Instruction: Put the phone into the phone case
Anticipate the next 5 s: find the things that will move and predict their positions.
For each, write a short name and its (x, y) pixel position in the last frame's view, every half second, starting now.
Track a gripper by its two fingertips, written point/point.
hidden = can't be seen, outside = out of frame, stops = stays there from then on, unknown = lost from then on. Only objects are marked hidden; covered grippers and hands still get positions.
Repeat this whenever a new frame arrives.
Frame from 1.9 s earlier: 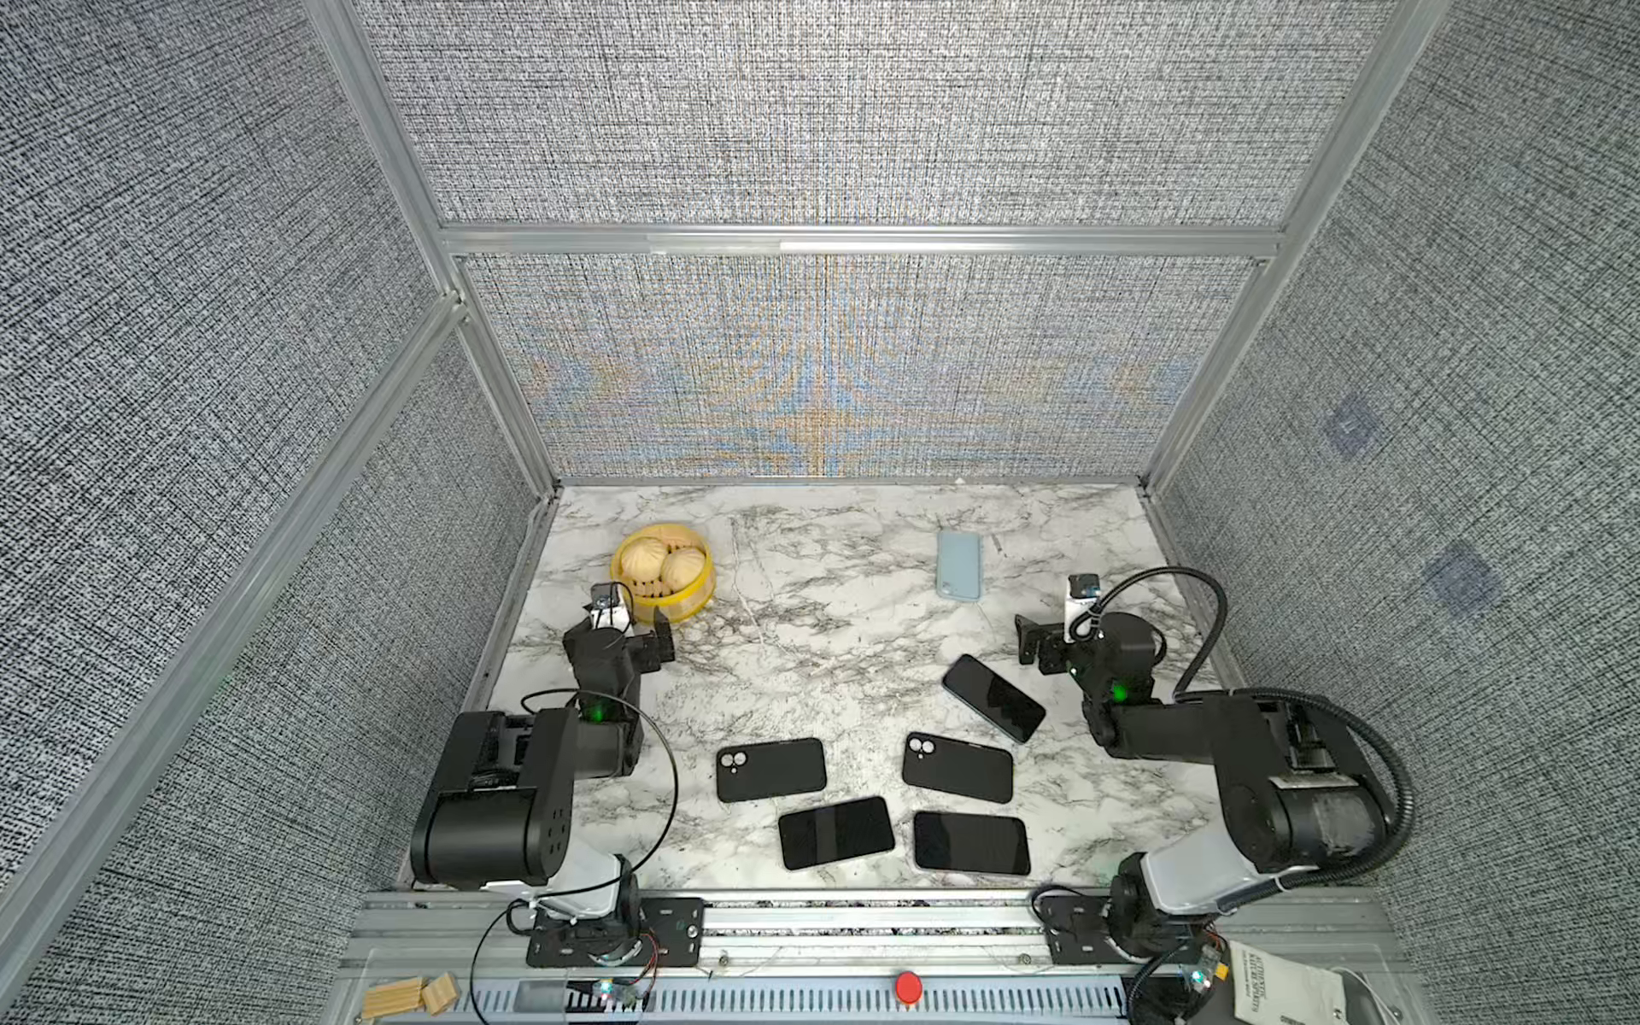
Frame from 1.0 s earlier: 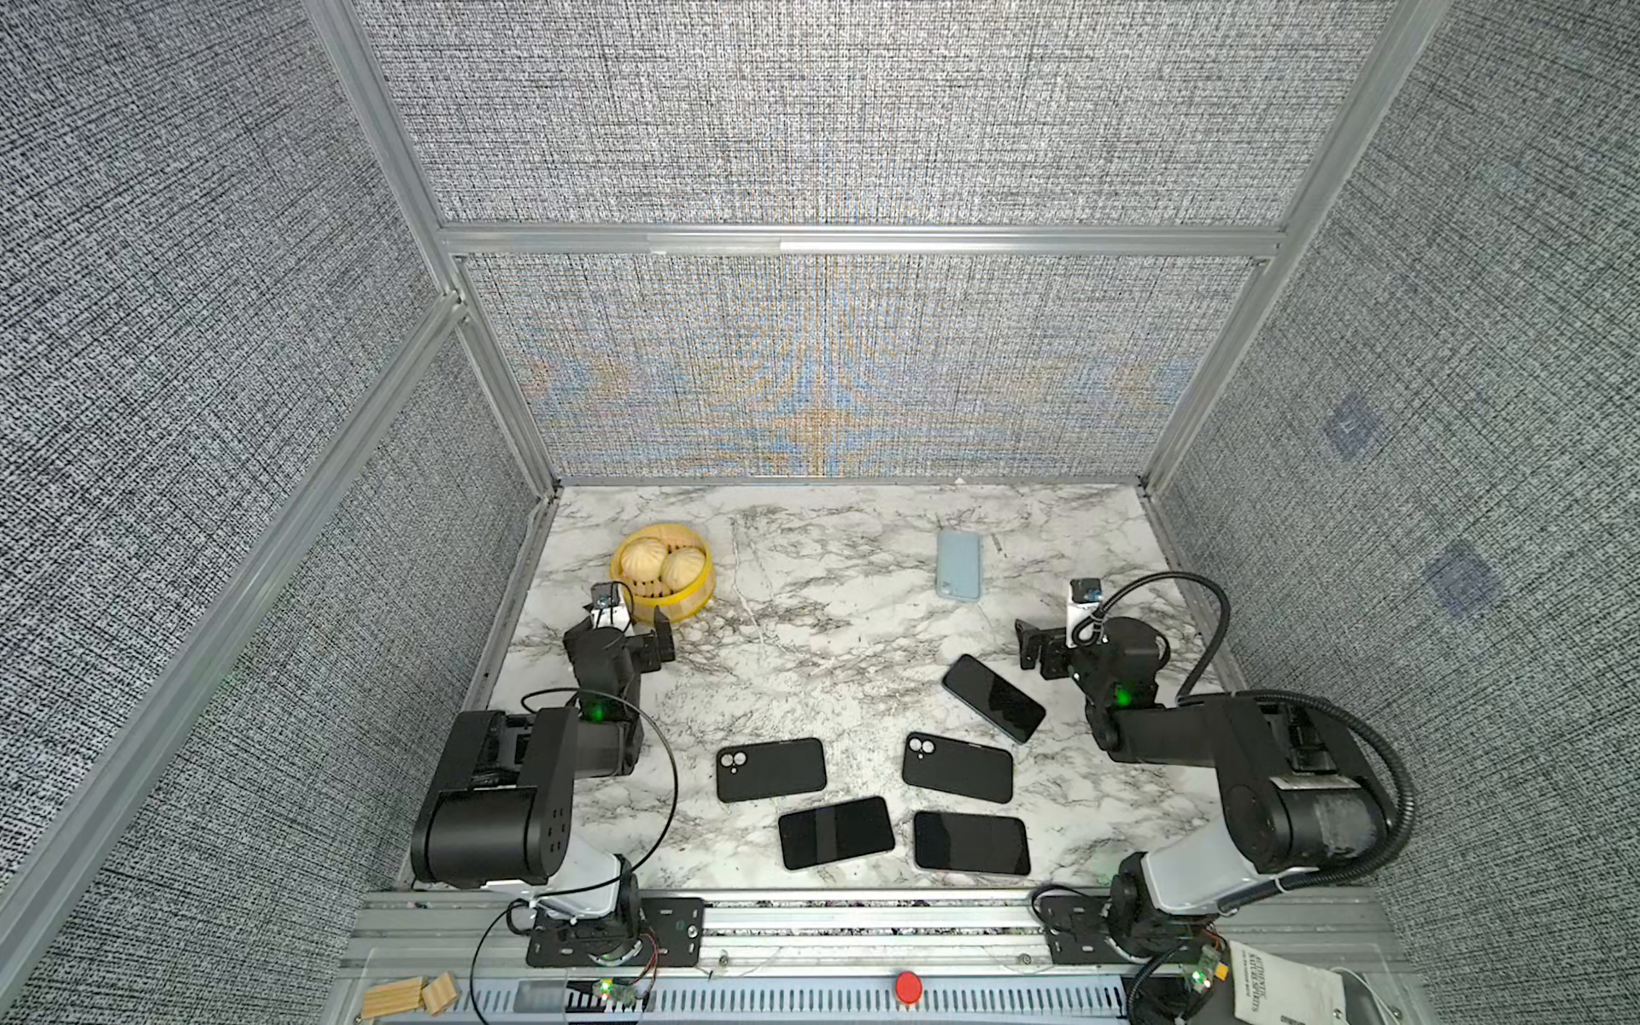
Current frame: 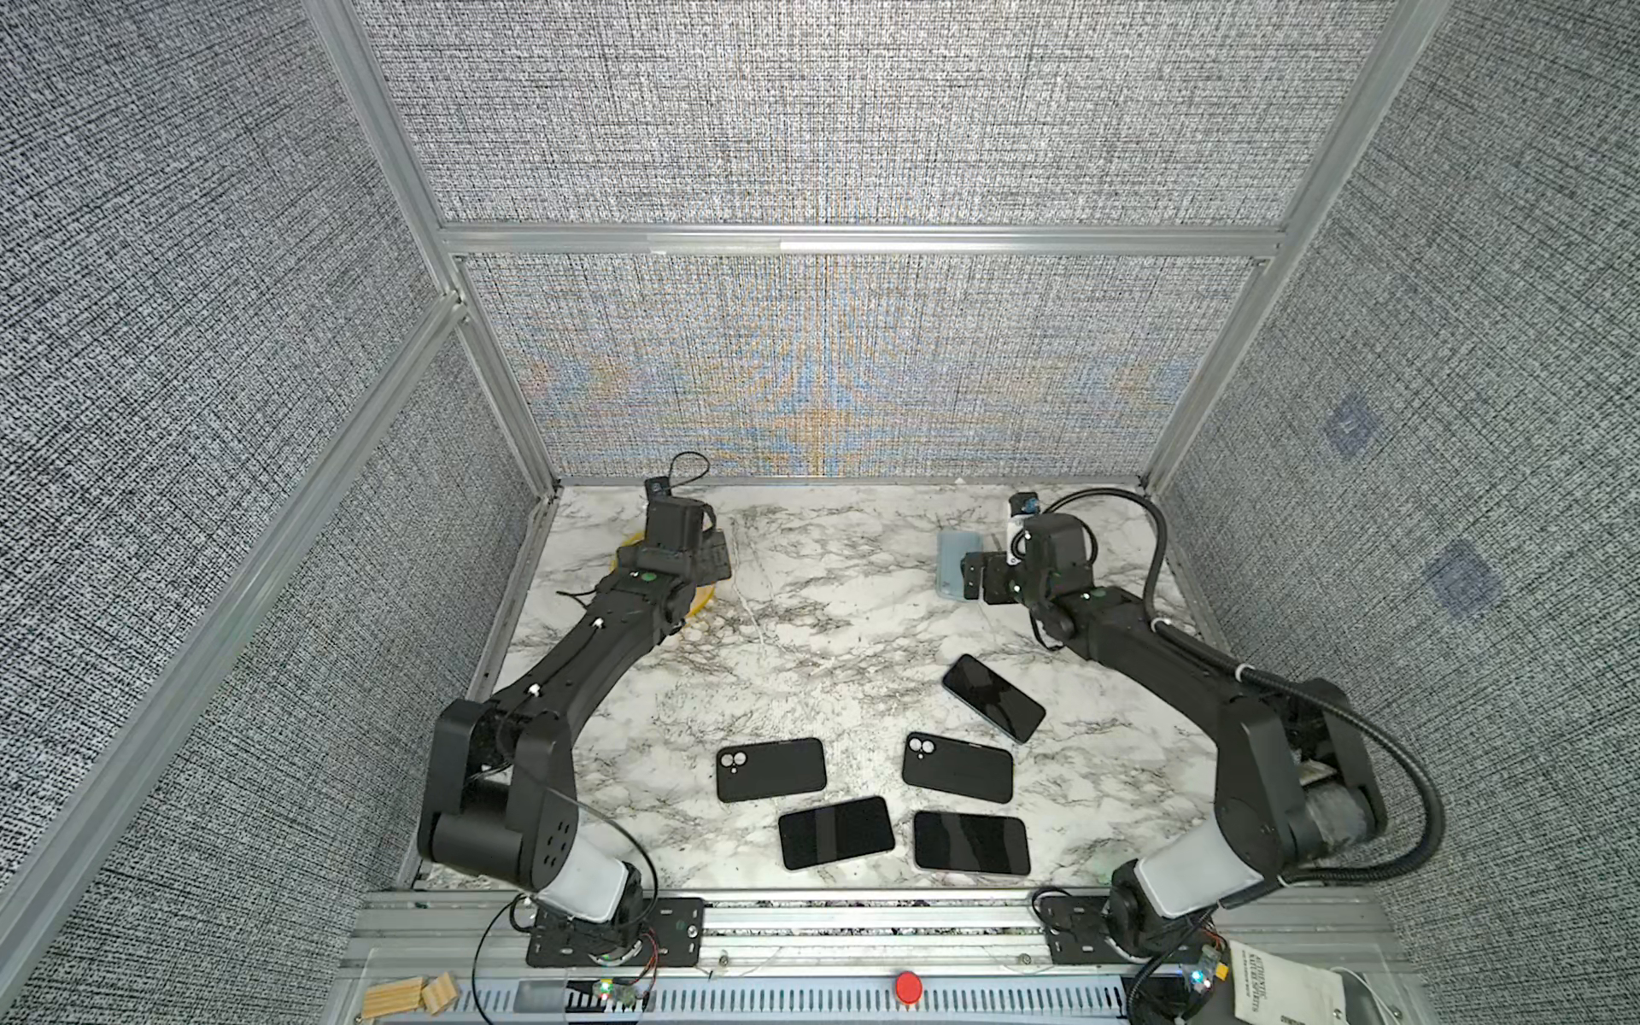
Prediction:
light blue phone case: (958, 564) (958, 564) (958, 564) (958, 564) (916, 581) (878, 606) (871, 612) (871, 612) (870, 606) (867, 594) (861, 609)
robot's left gripper: (645, 556)/(707, 543) (727, 572)/(783, 564) (759, 586)/(812, 575) (767, 596)/(819, 584) (767, 605)/(818, 591) (767, 615)/(817, 599) (788, 634)/(837, 617) (811, 632)/(855, 614) stops
robot's right gripper: (967, 562)/(1026, 560) (957, 568)/(1004, 574) (961, 579)/(993, 585) (968, 590)/(979, 593) (936, 610)/(938, 611) (890, 633)/(900, 636) (901, 601)/(915, 603) (886, 560)/(903, 553) (873, 573)/(890, 565) (887, 583)/(892, 581) (907, 605)/(908, 605)

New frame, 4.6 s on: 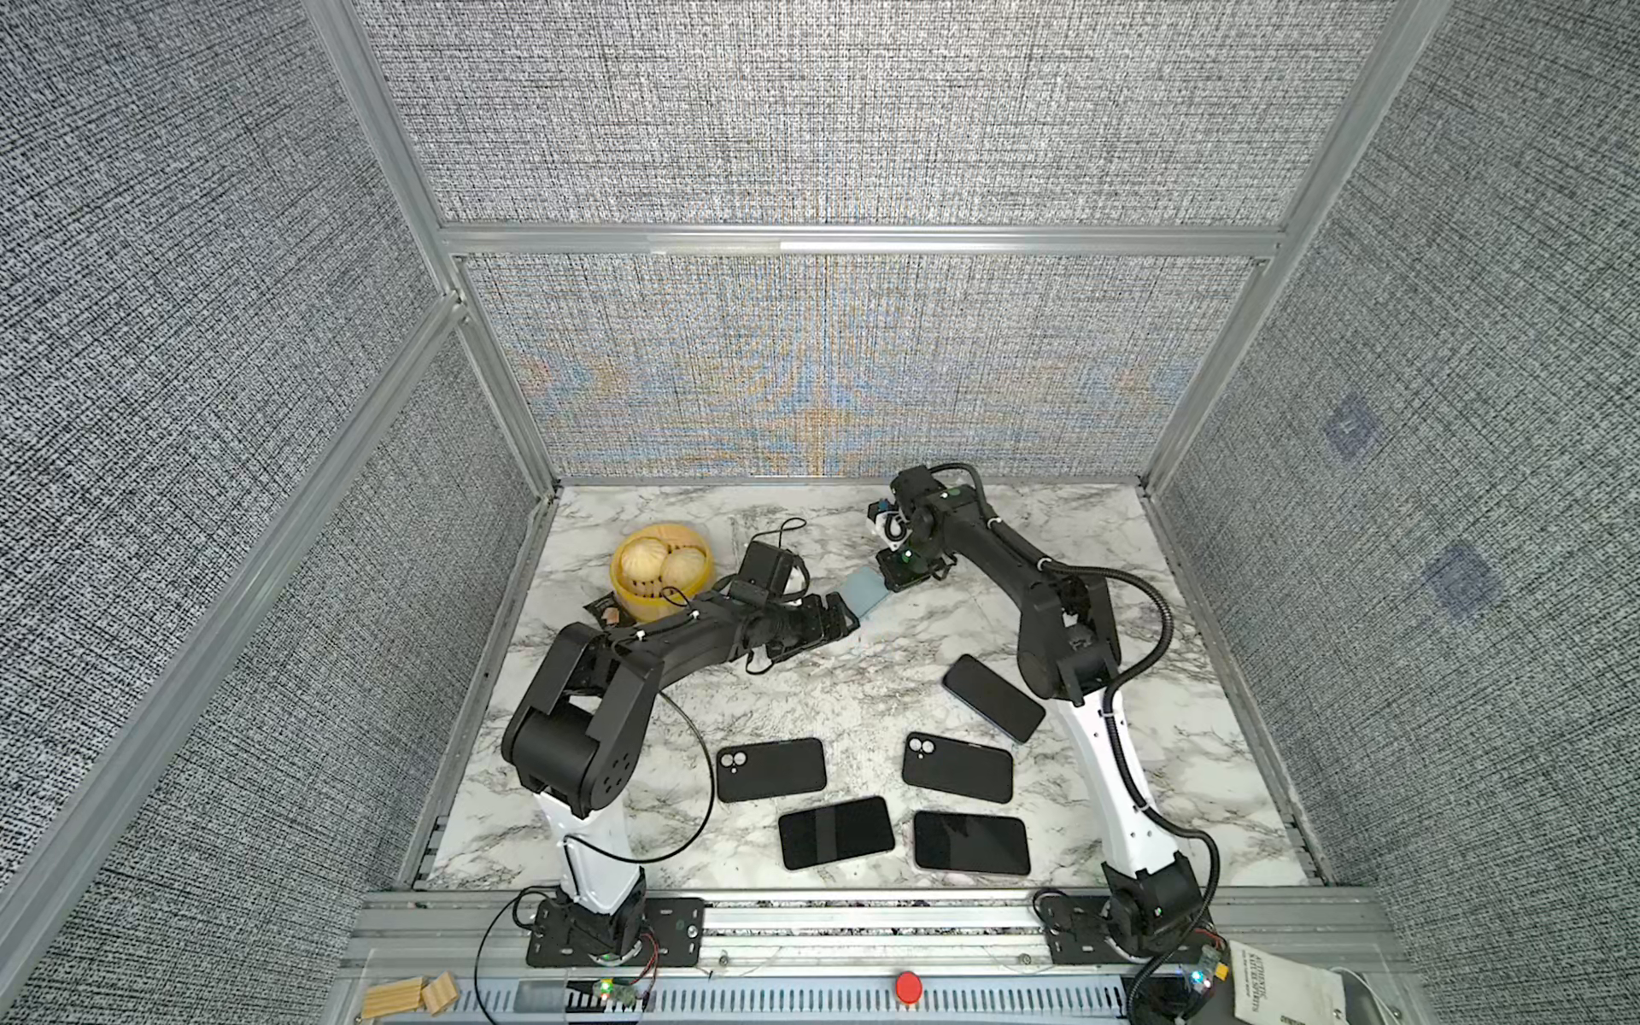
light blue phone case: (866, 592) (859, 614) (852, 635) (852, 648) (861, 648) (875, 650) (883, 655) (890, 654) (899, 636) stops
robot's right gripper: (889, 584)/(893, 583) (911, 610)/(913, 610) (906, 652)/(911, 653) (884, 672)/(898, 674) (876, 618)/(897, 617) (876, 625)/(899, 624) (891, 649)/(913, 649) (899, 639)/(910, 639) (918, 631)/(919, 631) (924, 616)/(948, 616) (987, 687)/(1010, 664)

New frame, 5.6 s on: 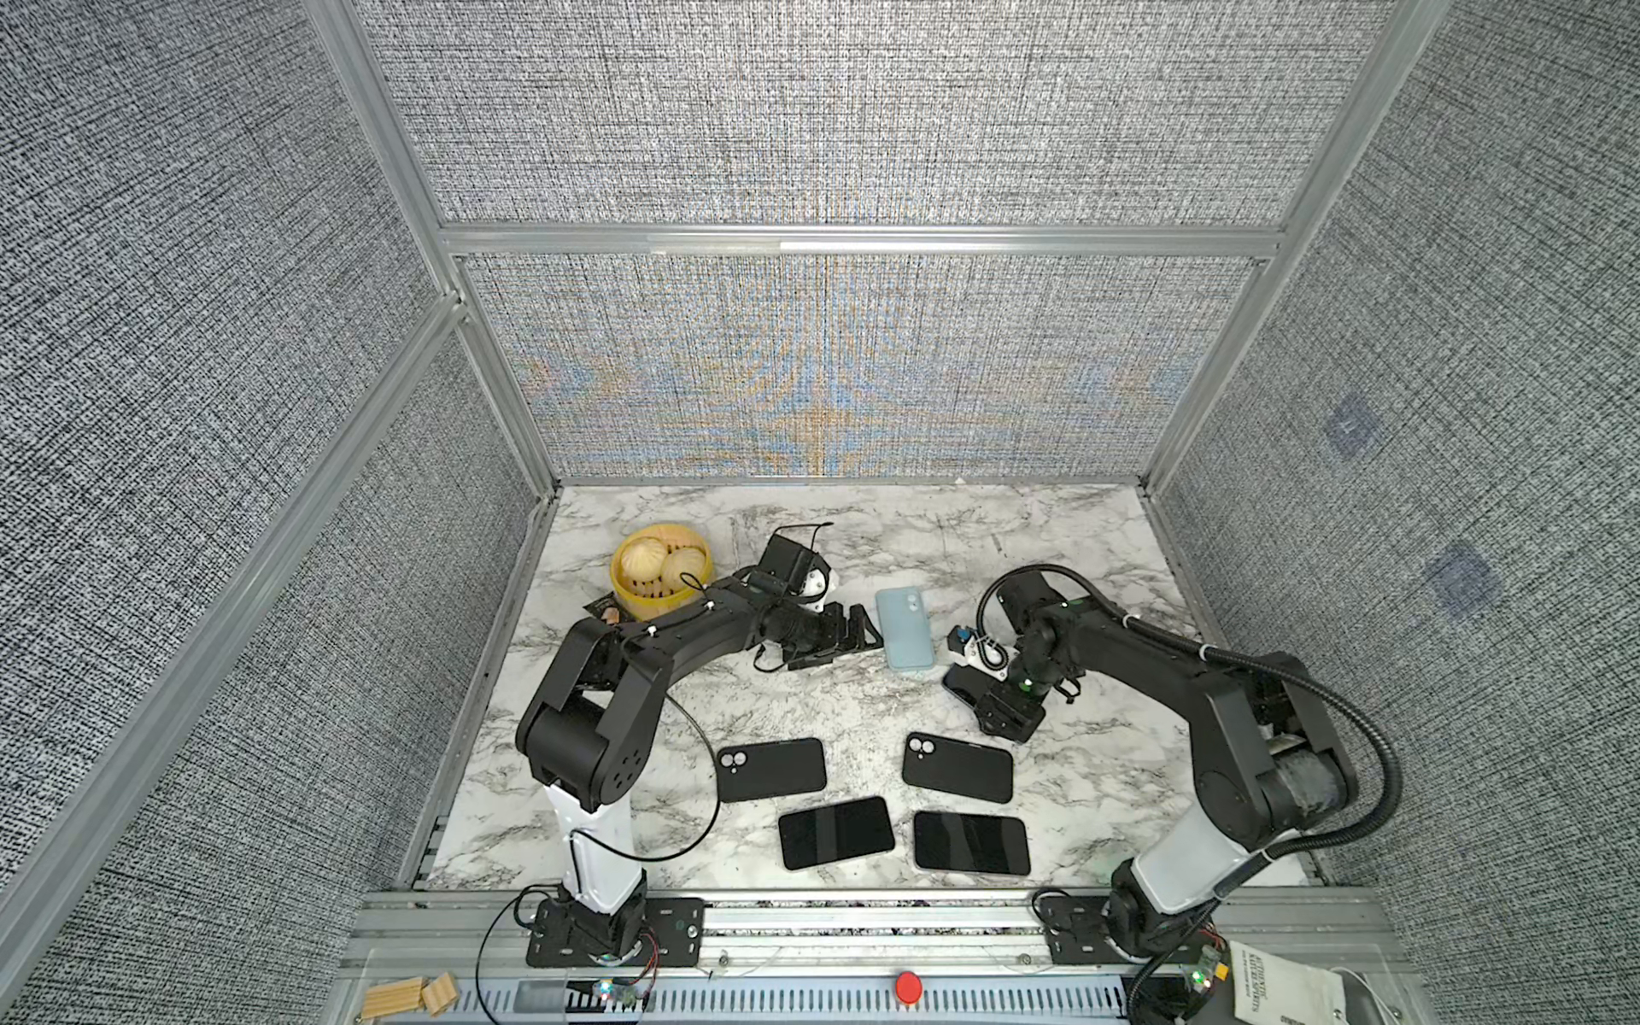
black smartphone: (994, 700) (994, 701) (989, 689) (960, 676) (932, 663) (926, 661) (925, 661) (922, 659) (926, 642) (934, 617) (941, 609)
robot's left gripper: (835, 656)/(880, 642) (836, 653)/(881, 640) (835, 654)/(878, 640) (857, 655)/(892, 639) (881, 656)/(899, 646) (889, 651)/(898, 646) (895, 643)/(897, 642) (895, 639)/(896, 638) (899, 626)/(901, 625) (902, 604)/(902, 602) (905, 593)/(905, 592)
robot's right gripper: (985, 730)/(1014, 684) (996, 732)/(1025, 690) (992, 714)/(1015, 683) (965, 700)/(988, 667) (932, 693)/(953, 660) (925, 692)/(945, 660) (927, 689)/(948, 656) (927, 629)/(973, 594) (940, 629)/(981, 617) (967, 652)/(990, 663) (975, 622)/(982, 632)

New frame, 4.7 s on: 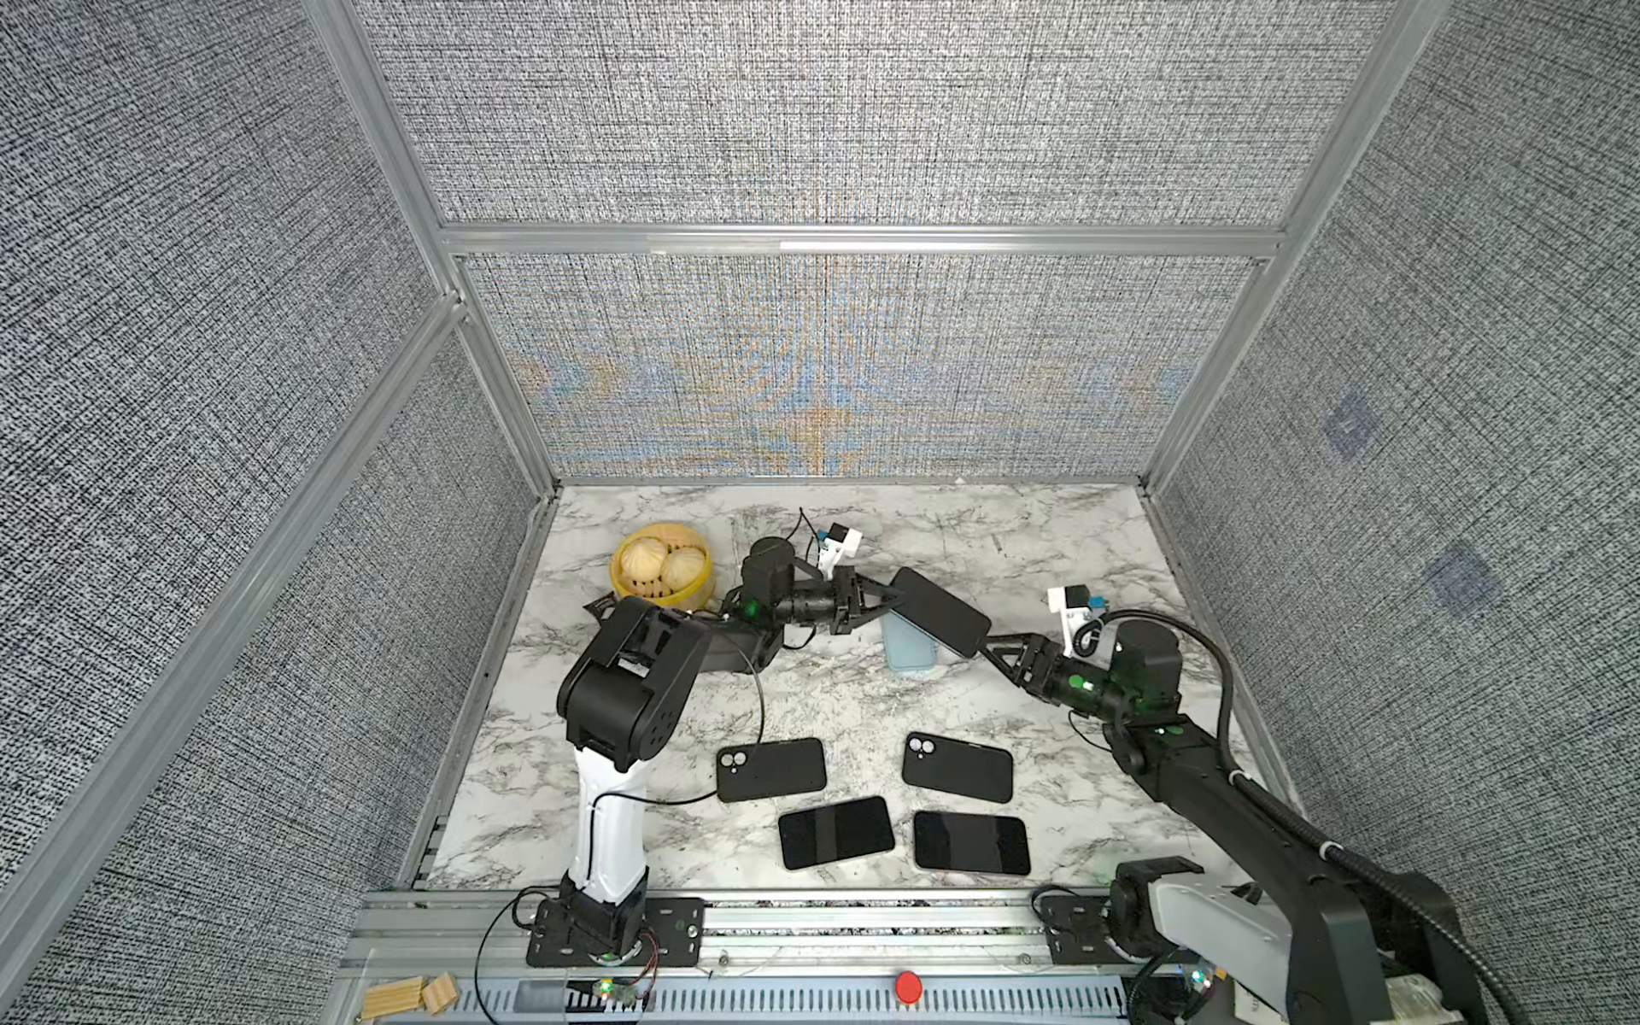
light blue phone case: (905, 628) (905, 628) (905, 628) (905, 628) (905, 628) (905, 628) (907, 628) (910, 628) (895, 631) (867, 646) (859, 648)
black smartphone: (938, 612) (943, 607) (940, 607) (946, 608) (959, 623) (973, 639) (981, 649) (980, 651) (976, 650) (942, 645) (924, 644)
robot's left gripper: (904, 598)/(904, 596) (905, 591)/(906, 590) (906, 593)/(906, 592) (899, 595)/(904, 585) (870, 569)/(897, 569) (890, 580)/(912, 594) (894, 580)/(906, 591) (893, 591)/(894, 592) (856, 606)/(856, 606) (815, 638)/(815, 638) (806, 651)/(814, 650)
robot's right gripper: (977, 640)/(991, 651) (970, 618)/(972, 626) (973, 611)/(972, 613) (983, 607)/(983, 608) (1012, 620)/(1012, 622) (1012, 642)/(1012, 644) (1012, 652)/(1013, 654) (1013, 649)/(1013, 651) (1008, 649)/(1008, 651) (970, 637)/(971, 639) (950, 637)/(952, 639)

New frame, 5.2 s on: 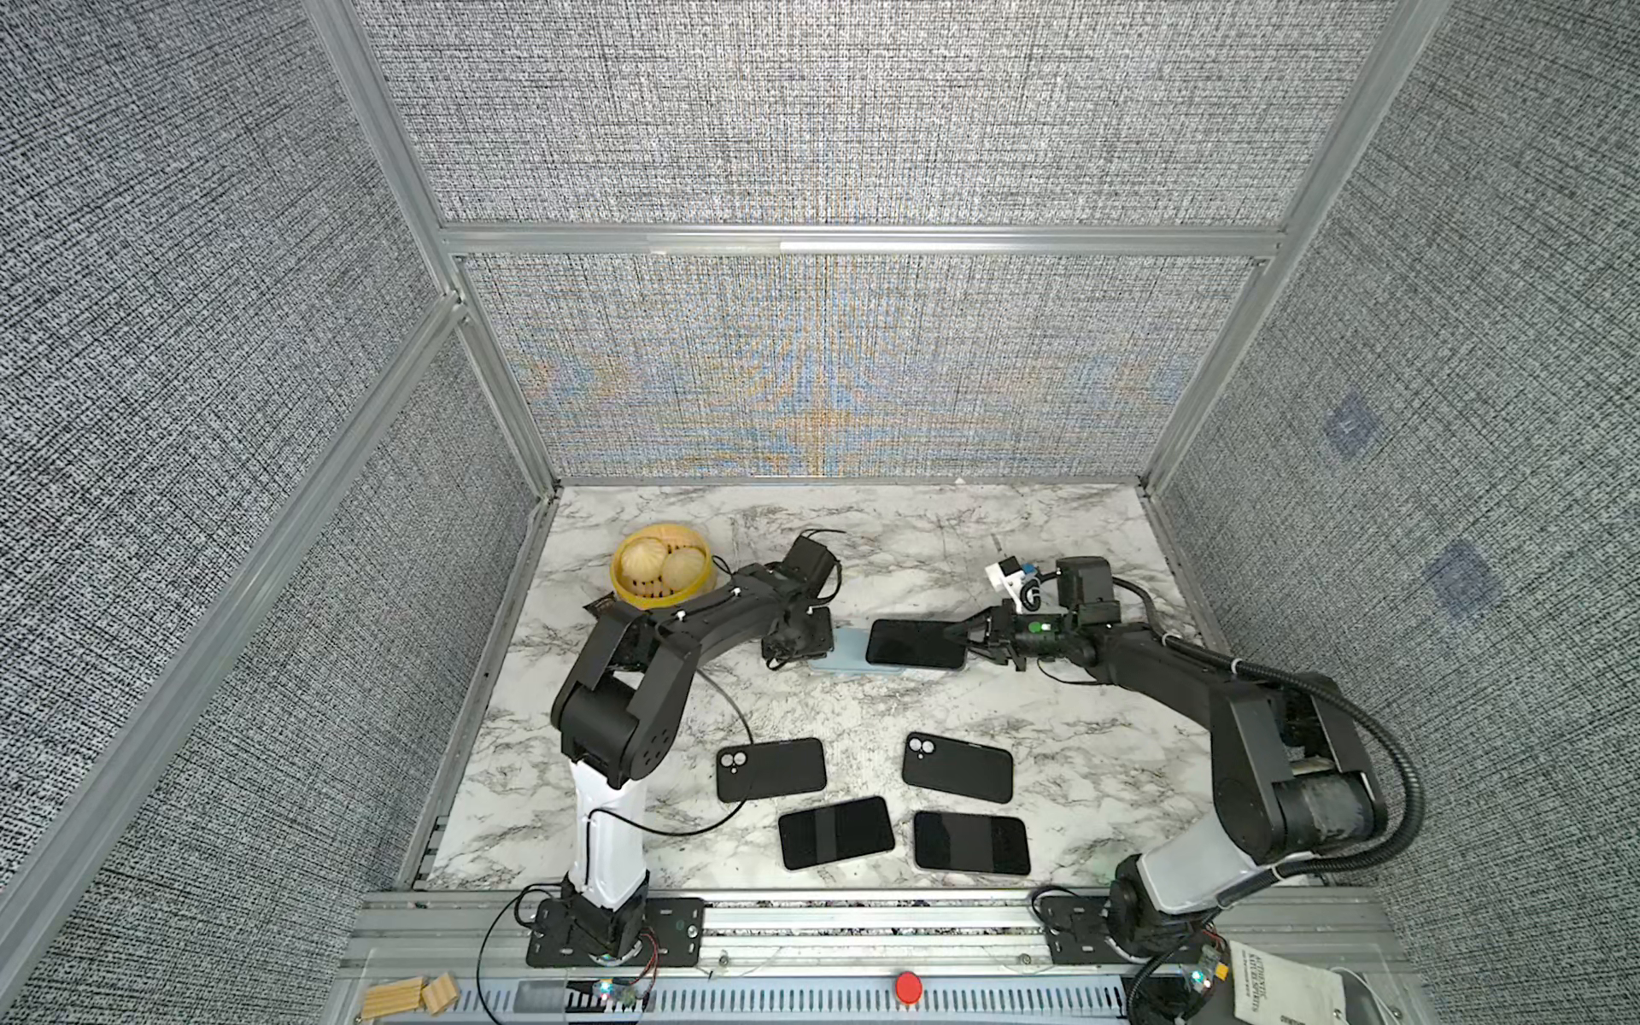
black smartphone: (917, 643) (896, 633) (884, 637) (879, 641) (876, 643) (871, 643) (866, 644) (854, 650) stops
robot's right gripper: (944, 633)/(946, 635) (922, 617)/(924, 619) (908, 622)/(909, 625) (904, 623)/(905, 625) (901, 629)/(902, 631) (896, 630)/(897, 632) (890, 630)/(891, 632) (881, 637)/(883, 638) (883, 644)/(885, 646) stops

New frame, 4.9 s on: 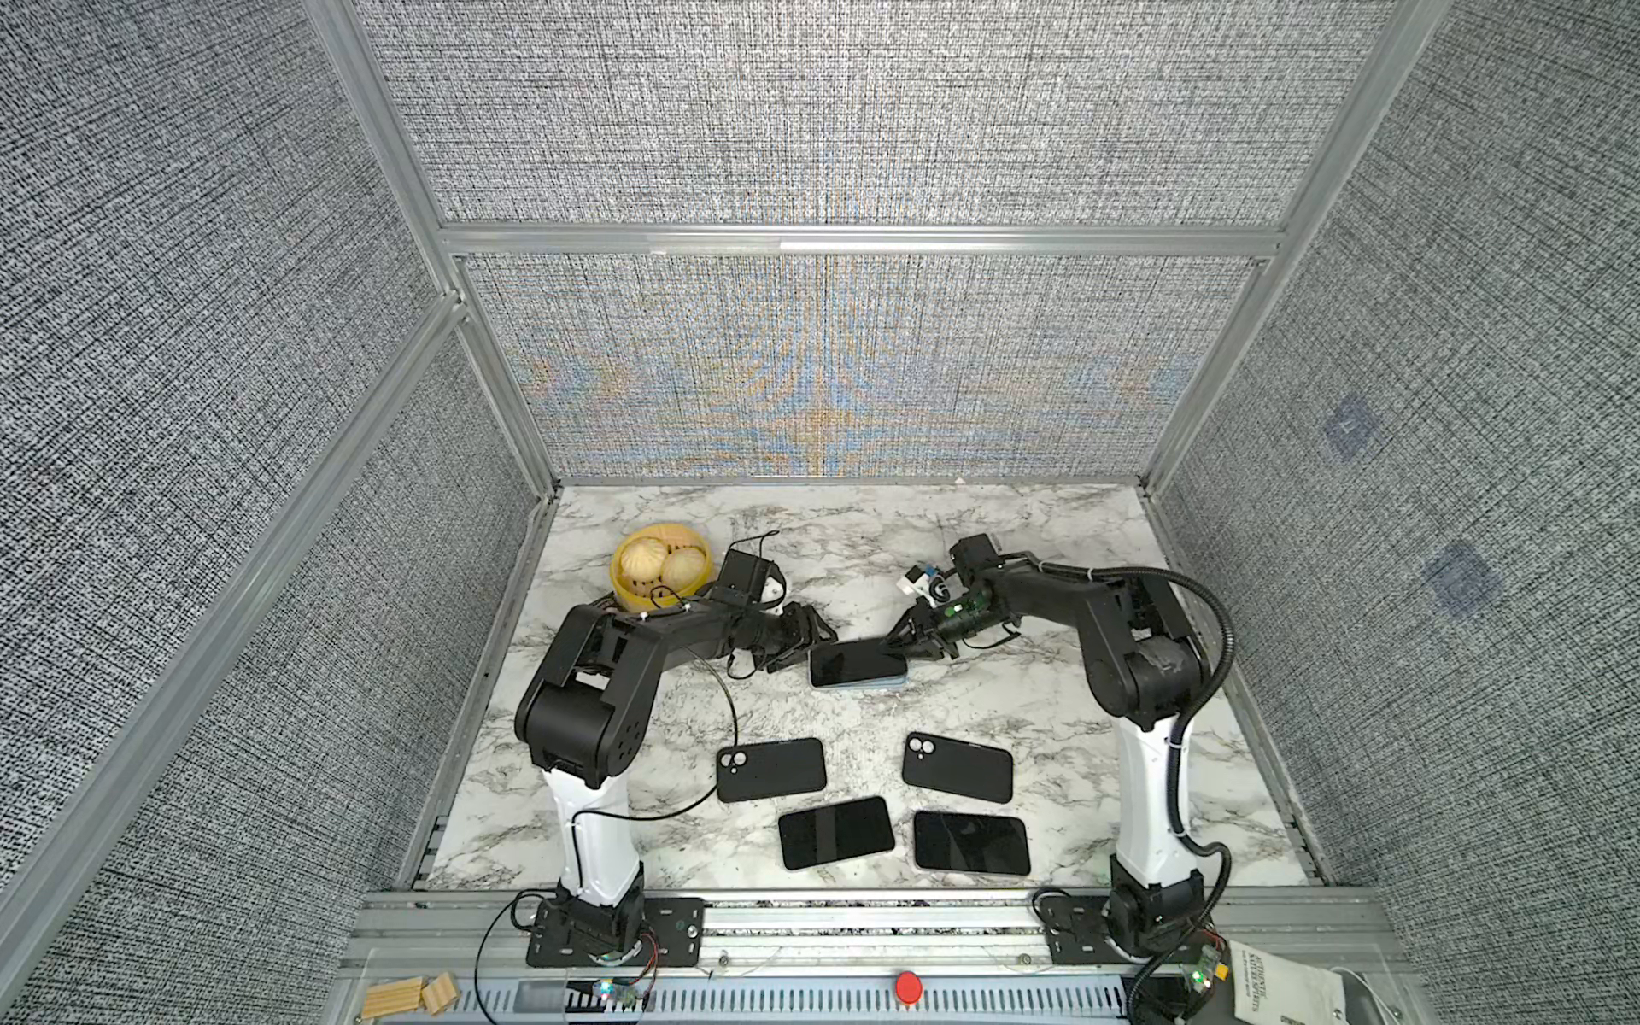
robot's right gripper: (880, 648)/(887, 653) (884, 645)/(902, 653) (882, 650)/(909, 653) (888, 649)/(921, 650) (907, 667)/(932, 667) (910, 672)/(924, 673) (910, 675)/(918, 676) stops

